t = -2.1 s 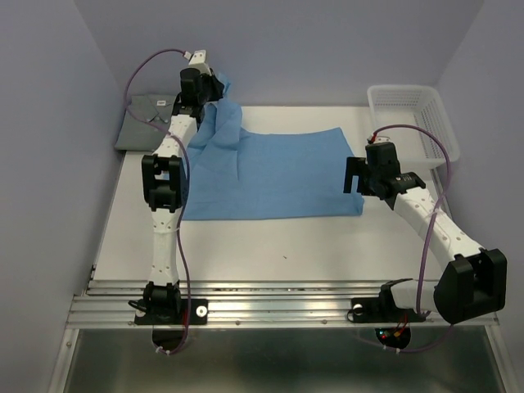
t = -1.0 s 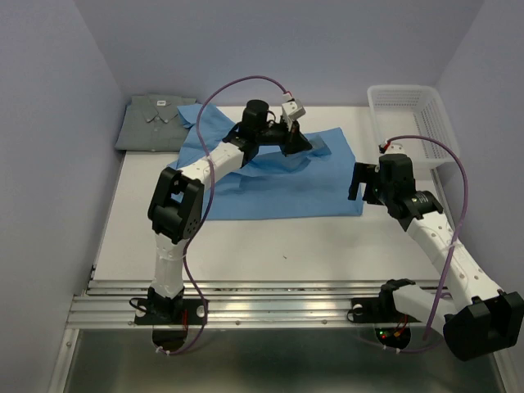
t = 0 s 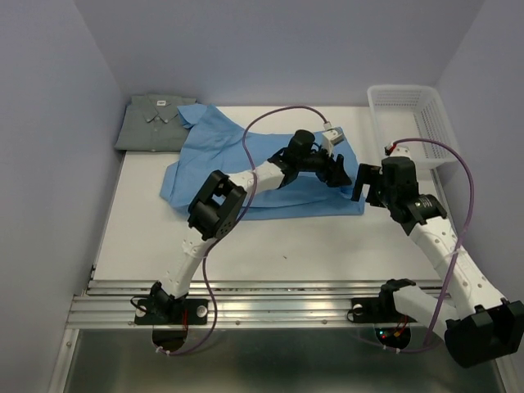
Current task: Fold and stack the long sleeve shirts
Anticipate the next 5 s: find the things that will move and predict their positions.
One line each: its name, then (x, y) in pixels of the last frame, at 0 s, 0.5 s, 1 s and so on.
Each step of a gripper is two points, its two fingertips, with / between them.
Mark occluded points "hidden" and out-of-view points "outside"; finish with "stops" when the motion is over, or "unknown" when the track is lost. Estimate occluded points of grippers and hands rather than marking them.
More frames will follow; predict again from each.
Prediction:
robot's left gripper: (342, 172)/(352, 182) (277, 151)/(303, 155) (211, 210)/(234, 197) (209, 206)/(225, 189) (203, 192)/(203, 192) (195, 200)/(195, 200) (199, 208)/(200, 208) (202, 206)/(205, 202) (205, 204)/(205, 204) (205, 202)/(205, 202) (203, 197)/(203, 197)
robot's right gripper: (355, 190)/(384, 194) (346, 189)/(374, 191) (318, 214)/(343, 208) (327, 216)/(345, 211) (333, 184)/(333, 184) (356, 171)/(356, 171) (343, 182)/(347, 182) (338, 173)/(364, 174) (324, 189)/(346, 195) (322, 182)/(340, 189) (328, 169)/(328, 169)

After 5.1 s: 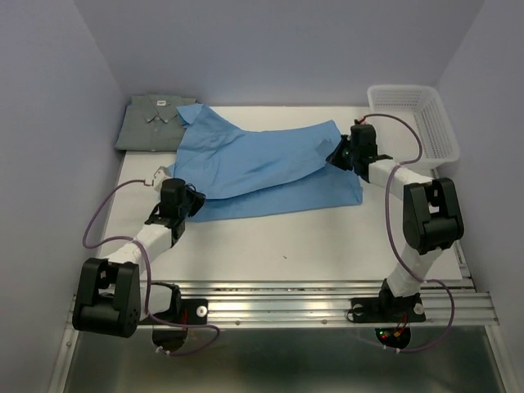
light blue long sleeve shirt: (259, 167) (259, 161) (259, 161) (259, 165) (259, 167) (259, 167) (260, 167) (261, 168) (268, 180) (273, 204) (273, 204)
robot's left gripper: (202, 195)/(202, 195) (195, 184)/(195, 184) (199, 193)/(199, 193) (198, 198)/(198, 198) (204, 212)/(204, 212) (202, 220)/(209, 210) (192, 199)/(208, 180) (222, 203)/(240, 189) (233, 220)/(249, 205) (215, 231)/(232, 213) (206, 102)/(230, 93)
robot's right gripper: (328, 159)/(328, 159) (301, 86)/(301, 86) (277, 70)/(277, 70) (325, 132)/(325, 132) (347, 173)/(347, 173) (351, 189)/(353, 190) (341, 172)/(367, 178) (318, 184)/(341, 189) (336, 203)/(359, 213) (341, 210)/(363, 223) (342, 145)/(369, 152)

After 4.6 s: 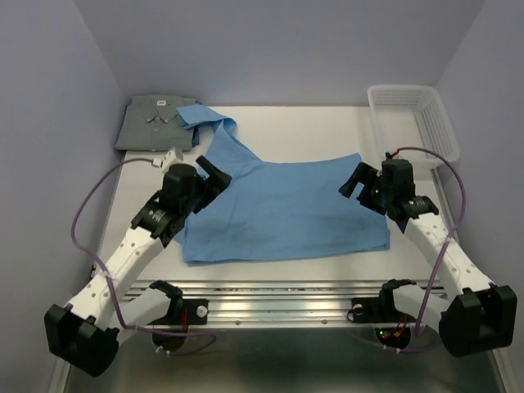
light blue long sleeve shirt: (273, 204) (273, 204) (273, 204) (273, 204) (273, 204) (273, 203) (273, 201) (271, 198) (272, 202) (275, 213) (280, 222)
robot's left gripper: (210, 193)/(230, 177) (209, 111)/(232, 106) (207, 126)/(229, 121) (208, 128)/(225, 115) (211, 116)/(212, 115) (229, 97)/(229, 97) (237, 87)/(237, 87) (226, 64)/(226, 64) (219, 108)/(219, 108) (184, 167)/(184, 167) (186, 225)/(186, 225)
robot's right gripper: (340, 189)/(363, 200) (343, 139)/(369, 146) (340, 144)/(365, 148) (339, 146)/(364, 150) (339, 156)/(364, 161) (341, 146)/(365, 152) (346, 151)/(359, 155) (353, 149)/(353, 149) (354, 152)/(354, 152) (359, 173)/(359, 173) (365, 181)/(365, 181)

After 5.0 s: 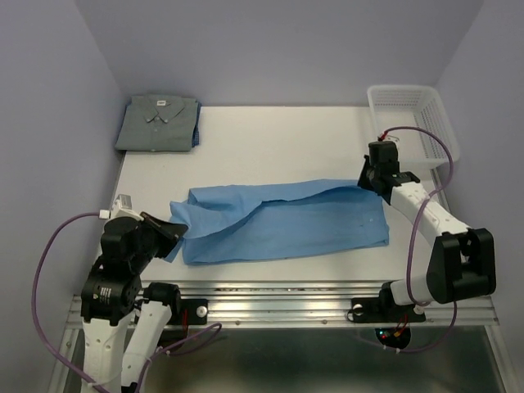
light blue long sleeve shirt: (280, 222) (278, 223) (280, 225) (278, 226) (278, 226) (277, 223) (277, 207) (278, 191) stops
robot's left gripper: (186, 225)/(186, 225) (177, 218)/(177, 218) (188, 227)/(188, 227) (178, 212)/(203, 205) (222, 197)/(243, 186) (225, 206)/(246, 196) (224, 169)/(244, 159) (169, 168)/(190, 149) (163, 227)/(170, 201) (174, 211)/(174, 211) (191, 140)/(191, 140)
robot's right gripper: (365, 181)/(365, 181) (373, 185)/(373, 185) (372, 197)/(372, 197) (359, 197)/(386, 206) (333, 202)/(357, 210) (335, 192)/(358, 201) (333, 175)/(357, 182) (336, 176)/(361, 182) (332, 182)/(357, 189) (335, 177)/(360, 183) (341, 175)/(367, 181)

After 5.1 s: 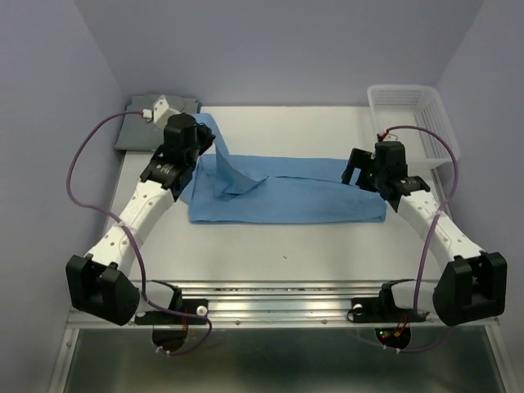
robot's left gripper: (207, 129)/(207, 129) (304, 135)/(304, 135) (343, 158)/(343, 158) (314, 161)/(337, 174) (204, 123)/(230, 121) (229, 144)/(248, 153) (224, 145)/(243, 155) (234, 155)/(234, 155) (227, 152)/(227, 152) (219, 164)/(224, 165) (197, 165)/(221, 169)
robot's right gripper: (343, 176)/(369, 182) (362, 168)/(391, 177) (366, 171)/(395, 180) (364, 173)/(393, 182) (300, 187)/(320, 169) (290, 190)/(297, 167) (293, 191)/(301, 169) (302, 181)/(306, 173) (317, 164)/(318, 163) (363, 167)/(365, 167) (357, 175)/(385, 178)

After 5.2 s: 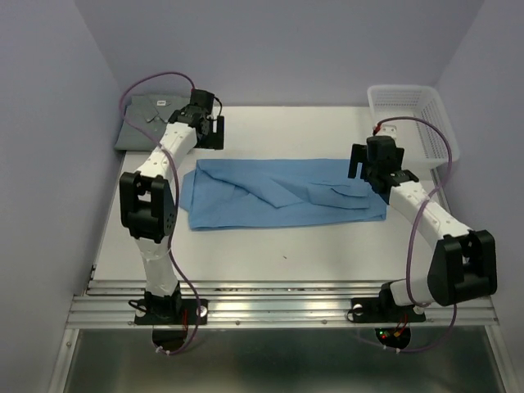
light blue long sleeve shirt: (282, 193) (282, 193) (293, 190) (284, 199) (272, 202) (268, 200) (268, 200) (268, 200) (268, 198) (270, 184) (272, 161)
robot's left gripper: (189, 147)/(215, 148) (241, 162)/(265, 162) (251, 182)/(272, 179) (276, 149)/(294, 143) (281, 154)/(298, 145) (287, 152)/(304, 144) (229, 138)/(254, 129) (217, 276)/(237, 262) (233, 270)/(234, 270) (240, 239)/(240, 239) (237, 172)/(237, 172)
robot's right gripper: (357, 169)/(386, 171) (323, 182)/(347, 181) (330, 187)/(354, 190) (280, 237)/(302, 235) (252, 261)/(268, 251) (246, 252)/(262, 241) (280, 264)/(298, 254) (292, 290)/(311, 289) (289, 282)/(294, 283) (283, 247)/(283, 247) (291, 187)/(291, 187)

